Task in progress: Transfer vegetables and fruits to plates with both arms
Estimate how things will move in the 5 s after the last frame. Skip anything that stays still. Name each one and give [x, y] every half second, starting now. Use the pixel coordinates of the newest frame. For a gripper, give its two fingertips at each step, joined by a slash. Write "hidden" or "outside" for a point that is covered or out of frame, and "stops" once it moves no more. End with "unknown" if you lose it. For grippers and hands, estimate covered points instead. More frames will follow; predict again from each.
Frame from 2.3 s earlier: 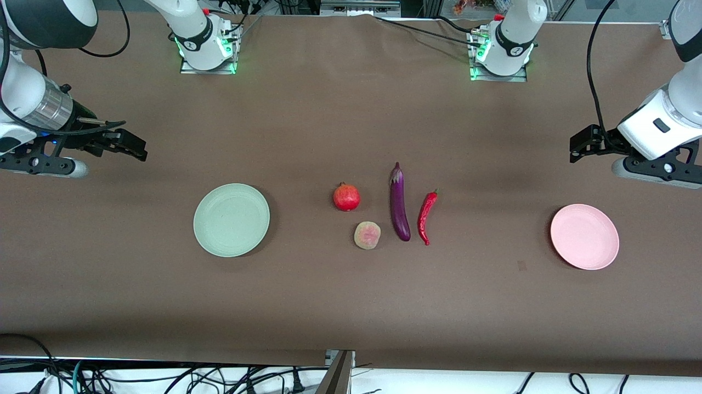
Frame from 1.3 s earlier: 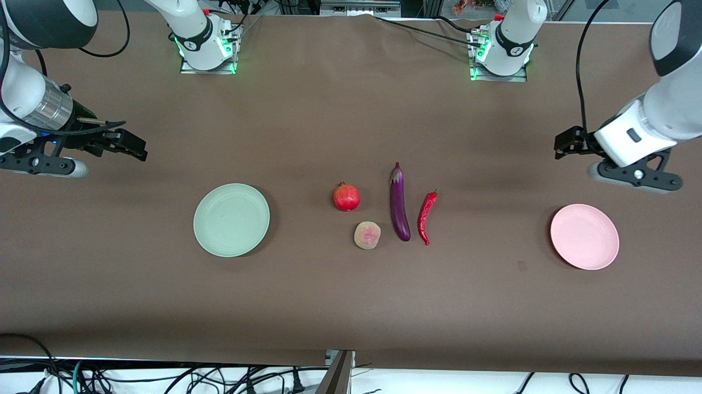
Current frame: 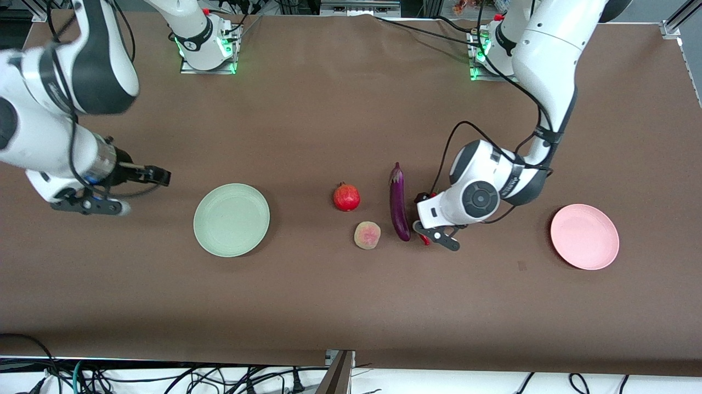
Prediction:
red pomegranate: [347, 197] [347, 197] [347, 197] [347, 197] [347, 197] [346, 197] [346, 198] [346, 198] [346, 198] [315, 205] [258, 207]
red chili pepper: [426, 217] [426, 217] [426, 217] [454, 223] [512, 233] [550, 238] [565, 237] [580, 236] hidden [580, 236] [580, 236]
robot's left gripper: [422, 205]/[448, 219] [417, 201]/[442, 216] [420, 205]/[432, 212] [444, 211]/[450, 214] [502, 218]/[509, 221] [563, 221]/[570, 225] [585, 226]/[594, 229] [571, 226]/[600, 241] [543, 216]/[574, 232] [491, 205]/[522, 218] [417, 201]/[447, 209]
robot's right gripper: [129, 179]/[166, 183] [197, 189]/[232, 193] [271, 198]/[301, 206] [308, 196]/[336, 205] [331, 197]/[358, 206] [332, 197]/[359, 207] [330, 195]/[356, 205] [330, 195]/[355, 205] [332, 195]/[355, 204] [306, 202]/[330, 210] [242, 210]/[269, 213]

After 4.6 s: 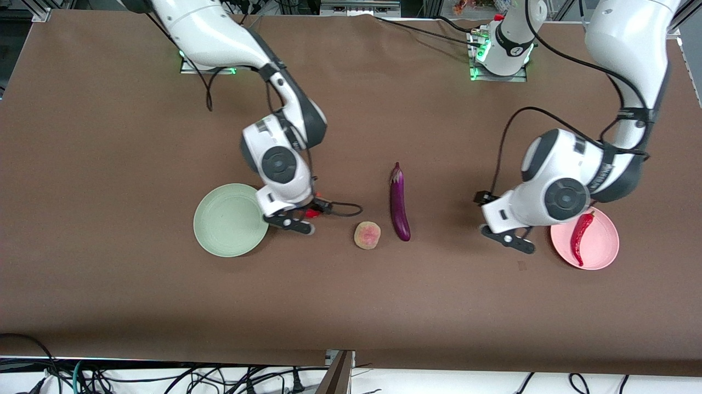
red pomegranate: [309, 206] [249, 207] [234, 209] [220, 212] [217, 214] [217, 215] [217, 216] [217, 216] [217, 216] [217, 216] hidden
pale pink peach: [367, 235] [367, 235] [367, 235] [367, 235] [367, 235] [367, 235] [367, 235] [367, 235] [364, 236] [343, 244] [279, 233]
purple eggplant: [399, 204] [399, 204] [399, 204] [399, 204] [459, 209] [533, 215] [577, 223] [598, 228] [587, 225] stops
red chili pepper: [580, 236] [580, 236] [580, 236] [580, 236] [580, 236] [580, 236] [580, 236] [577, 235] [567, 231] stops
robot's left gripper: [481, 203]/[512, 216] [407, 201]/[437, 208] [384, 199]/[413, 198] [388, 203]/[402, 201] [430, 202]/[441, 199] [521, 213]/[534, 214] [593, 213]/[605, 217] [592, 223]/[604, 228] [591, 224]/[620, 240] [557, 210]/[591, 226] [538, 188]/[580, 195]
robot's right gripper: [296, 204]/[321, 211] [232, 211]/[260, 213] [195, 219]/[222, 219] [197, 219]/[227, 219] [211, 220]/[241, 225] [292, 216]/[321, 225] [337, 224]/[365, 232] [350, 232]/[377, 238] [356, 232]/[380, 235] [336, 240]/[359, 243] [255, 238]/[280, 238]

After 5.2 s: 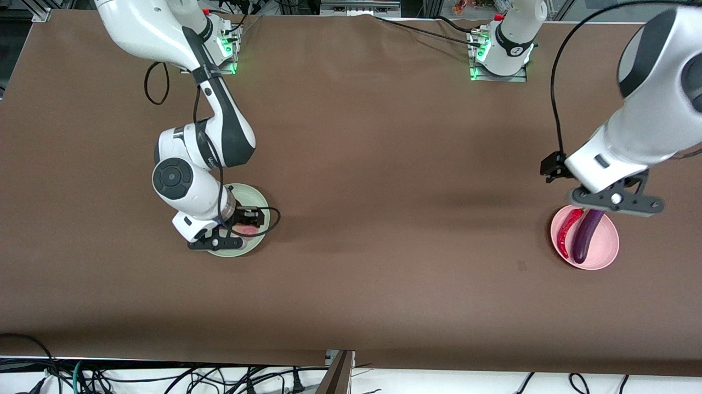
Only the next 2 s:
pale pink peach: [246, 227] [247, 207] stops
robot's left gripper: [550, 177]/[597, 183] [578, 156]/[624, 156] [582, 150]/[626, 149] [584, 156]/[628, 154] [585, 156]/[629, 154]
robot's right gripper: [233, 224]/[257, 224] [233, 211]/[258, 211] [212, 204]/[244, 204] [148, 163]/[184, 165] [112, 134]/[152, 132]

